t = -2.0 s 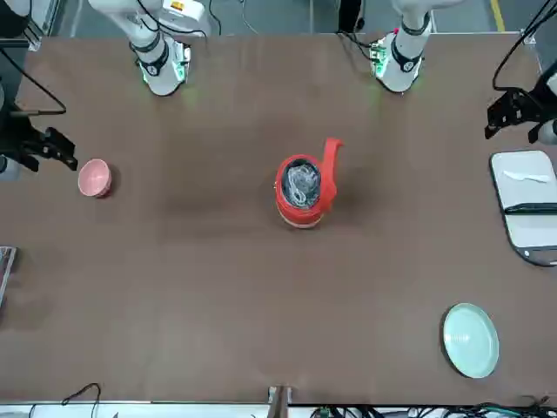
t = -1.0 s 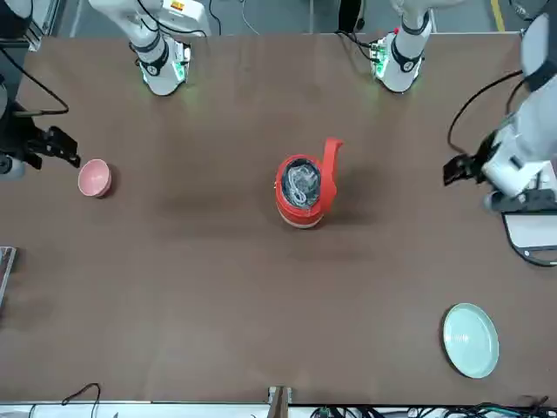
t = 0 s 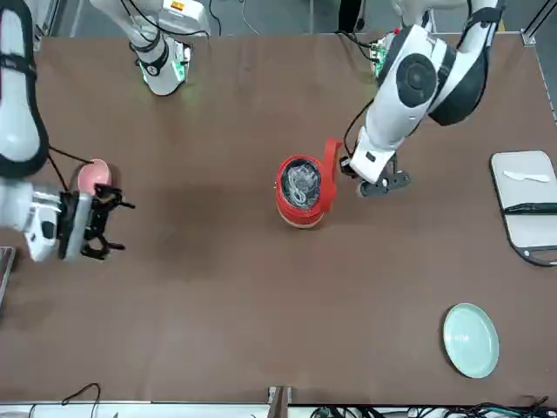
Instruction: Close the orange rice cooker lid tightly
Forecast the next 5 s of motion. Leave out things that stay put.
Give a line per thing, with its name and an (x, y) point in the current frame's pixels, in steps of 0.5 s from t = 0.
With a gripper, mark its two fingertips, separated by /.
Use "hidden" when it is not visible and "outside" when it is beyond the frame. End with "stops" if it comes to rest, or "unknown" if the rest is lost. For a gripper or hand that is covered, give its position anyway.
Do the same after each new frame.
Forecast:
orange rice cooker lid: (330, 174) (319, 175) (308, 179) (303, 181) stops
left gripper: (134, 206)/(124, 248) (184, 218)/(178, 256) (220, 207)/(215, 239) (251, 185)/(248, 212) (264, 173)/(262, 199) (265, 178)/(261, 204) (267, 181)/(263, 207) (268, 183)/(264, 208) (269, 183)/(265, 208) (270, 183)/(267, 207) (273, 182)/(270, 206)
right gripper: (345, 172)/(362, 180) (320, 169)/(332, 175) (305, 177)/(318, 183) (296, 179)/(309, 185) (294, 178)/(308, 183) (298, 183)/(312, 190) (341, 191)/(363, 196) (402, 202)/(432, 200) (453, 198)/(487, 192) (481, 177)/(521, 173) (485, 157)/(528, 156)

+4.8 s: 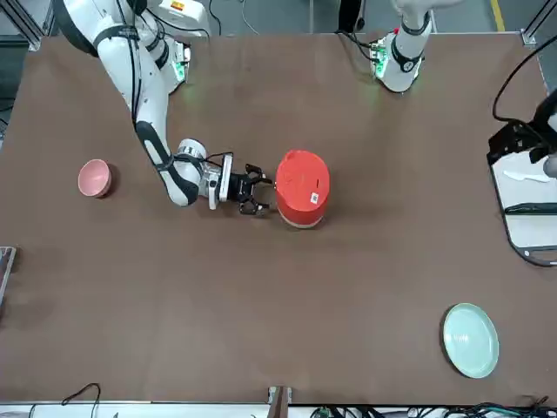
left gripper: (272, 182)/(269, 206) (274, 181)/(271, 206) (275, 183)/(272, 203) (275, 185)/(273, 201) (276, 187)/(273, 200) (275, 187)/(271, 204) (269, 186)/(263, 217) (263, 193)/(257, 226) (249, 201)/(242, 234) (236, 206)/(229, 238) (225, 209)/(214, 241)
right gripper: (490, 162)/(533, 161) (478, 149)/(521, 149) (473, 150)/(514, 152) (473, 151)/(514, 153) (475, 152)/(516, 153) (475, 152)/(516, 154) (473, 153)/(514, 156) stops

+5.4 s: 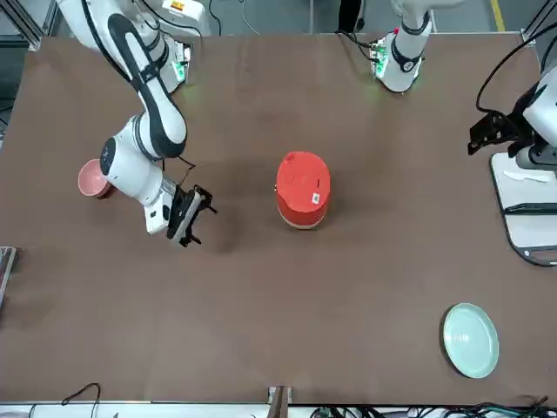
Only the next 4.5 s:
left gripper: (217, 212)/(201, 243) (198, 220)/(177, 240) (178, 227)/(153, 238) (151, 225)/(121, 232) (117, 218)/(84, 223) (110, 214)/(77, 218) (107, 211)/(74, 215) (101, 204)/(67, 209) (93, 195)/(58, 200) (92, 189)/(56, 194)

